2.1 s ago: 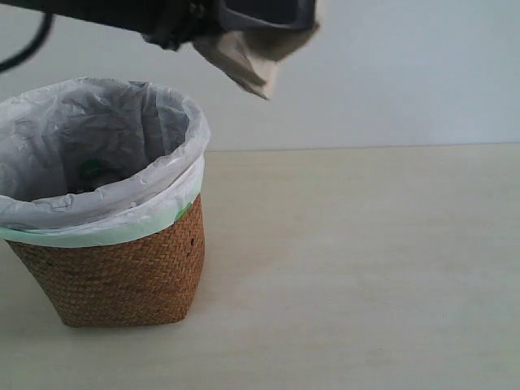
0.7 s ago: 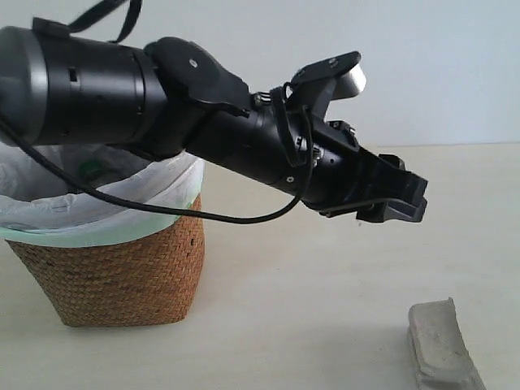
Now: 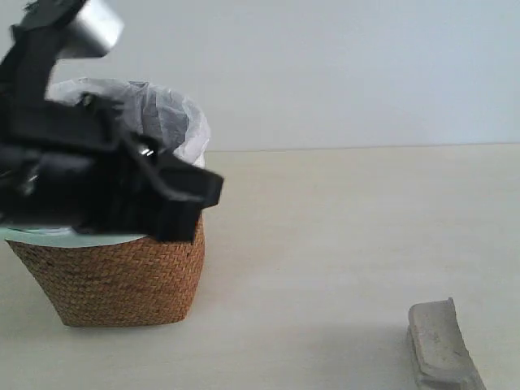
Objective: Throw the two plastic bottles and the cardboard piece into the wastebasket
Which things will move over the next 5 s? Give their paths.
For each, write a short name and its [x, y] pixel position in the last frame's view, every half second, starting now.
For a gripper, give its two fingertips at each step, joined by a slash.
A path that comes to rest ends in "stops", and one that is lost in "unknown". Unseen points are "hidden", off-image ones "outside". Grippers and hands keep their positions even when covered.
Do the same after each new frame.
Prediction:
robot's left gripper: [244, 183]/[248, 184] [66, 252]/[68, 253] outside outside outside stops
robot's right gripper: outside outside outside outside outside outside outside outside [442, 290]/[513, 296] [411, 323]/[485, 327] [400, 345]/[470, 348]

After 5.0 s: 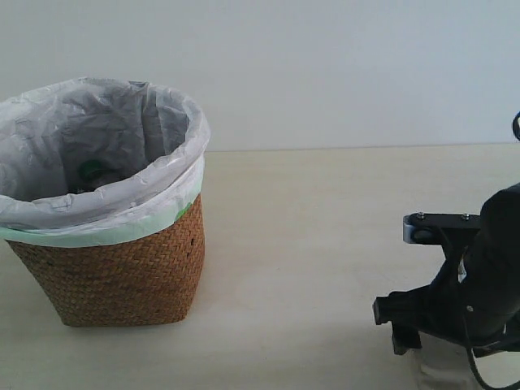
grey cardboard piece: [444, 351] [449, 351] hidden hidden hidden [474, 182] [480, 189] [488, 199] [204, 58] [84, 155] [71, 189]
robot's right gripper: [400, 347]/[470, 349] [413, 345]/[456, 346] [395, 265]/[439, 265] [471, 176]/outside outside [435, 160]/[486, 160] outside [468, 188]/[518, 180] [221, 60]/[261, 75] outside/[195, 30] [306, 55]/[312, 53]

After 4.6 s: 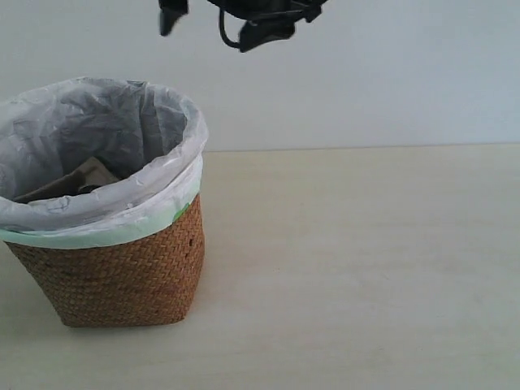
robot's right gripper: [161, 24]/[232, 43] [311, 60]/[314, 60] [373, 161]/[375, 161] [426, 194]/[428, 194] [499, 166]/[502, 166] outside outside outside outside stops

